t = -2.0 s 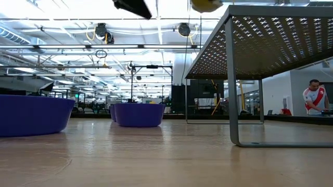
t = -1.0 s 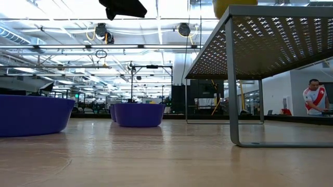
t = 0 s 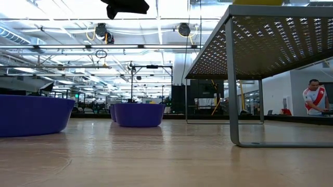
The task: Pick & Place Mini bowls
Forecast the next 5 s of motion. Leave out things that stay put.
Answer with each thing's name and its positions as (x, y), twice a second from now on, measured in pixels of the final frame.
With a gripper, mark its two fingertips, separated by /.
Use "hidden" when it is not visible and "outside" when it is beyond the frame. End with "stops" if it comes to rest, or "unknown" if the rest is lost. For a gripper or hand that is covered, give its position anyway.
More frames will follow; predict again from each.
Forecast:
robot's right gripper: (258, 30)/(258, 30) (260, 43)/(260, 43) (258, 49)/(258, 49) (256, 49)/(256, 49) (254, 54)/(254, 54) (257, 56)/(257, 56) (256, 60)/(256, 60) (253, 57)/(255, 59) (240, 36)/(243, 42) (219, 30)/(219, 30) (218, 41)/(218, 41)

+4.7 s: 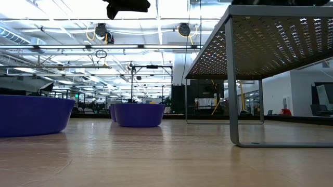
robot's left gripper: (149, 10)/(150, 6) (149, 9)/(150, 6) (149, 9)/(150, 6) (149, 9)/(150, 6) (149, 10)/(150, 6) (149, 10)/(150, 6) (149, 10)/(150, 6) (149, 9)/(150, 6) (147, 12)/(148, 8) (71, 63)/(71, 60) (17, 103)/(23, 102)
robot's right gripper: (215, 32)/(215, 32) (217, 34)/(217, 34) (216, 39)/(216, 39) (215, 37)/(215, 37) (223, 38)/(223, 38) (226, 28)/(226, 28) (212, 40)/(212, 40) (225, 7)/(225, 7) outside outside (254, 1)/(254, 1)

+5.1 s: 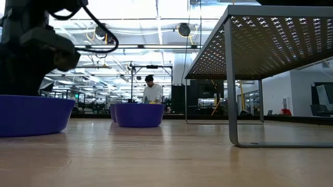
purple mini bowl: (25, 115) (19, 115) (17, 114) (16, 114) (18, 114) (41, 91) (91, 33) (149, 0) (192, 2) (226, 12) (235, 15)
robot's left gripper: (16, 111)/(24, 110) (17, 103)/(28, 98) (23, 103)/(32, 102) (13, 99)/(21, 101) outside (12, 124)/(13, 124) (96, 51)/(96, 51) outside (201, 1)/(201, 1) (225, 26)/(225, 25) (231, 32)/(232, 29)
robot's right gripper: (253, 2)/(253, 2) (253, 2)/(253, 2) (253, 3)/(253, 3) (253, 3)/(253, 3) (253, 4)/(253, 4) (253, 4)/(253, 4) (253, 5)/(253, 5) (246, 14)/(246, 14) (247, 18)/(247, 18) stops

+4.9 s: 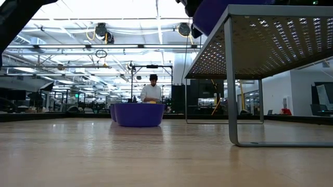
purple mini bowl: (127, 113) (127, 113) (127, 113) (127, 113) (127, 113) (127, 113) (127, 113) (127, 113) (126, 113) (126, 113) (130, 98)
robot's left gripper: (229, 33)/(229, 32) (232, 29)/(234, 23) (176, 22)/(176, 17) (132, 62)/(135, 62) (112, 104)/(117, 102) (111, 108)/(121, 106) (113, 114)/(123, 111) (111, 115)/(121, 114) (114, 115)/(119, 114) (116, 114)/(118, 114) (119, 104)/(119, 104)

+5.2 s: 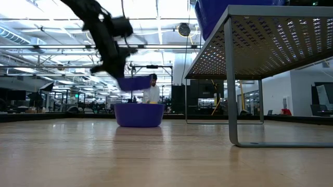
purple mini bowl: (135, 83) (152, 3) hidden hidden (230, 1) (233, 5) (234, 7) stops
robot's left gripper: (124, 87)/(125, 87) (152, 17)/(152, 16) outside outside (216, 1)/(216, 1) (219, 11)/(219, 9) (219, 12)/(221, 6) (222, 1)/outside (221, 9)/outside outside (216, 17)/(216, 1)

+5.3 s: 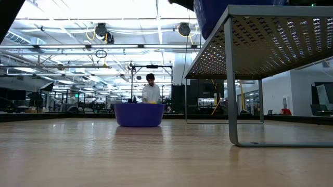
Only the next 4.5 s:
robot's left gripper: (201, 12)/(204, 1) (152, 41)/(156, 37) (149, 31)/(152, 28) (137, 25)/(140, 20) (131, 32)/(134, 26) (124, 51)/(127, 46) (123, 55)/(125, 50) (123, 56)/(125, 51) (121, 68)/(125, 61) (118, 102)/(128, 98)
robot's right gripper: (245, 23)/(245, 23) (245, 23)/(245, 23) (245, 23)/(245, 23) (245, 23)/(245, 23) (244, 28)/(244, 28) outside (273, 11)/(273, 11) (265, 42)/(265, 42) stops

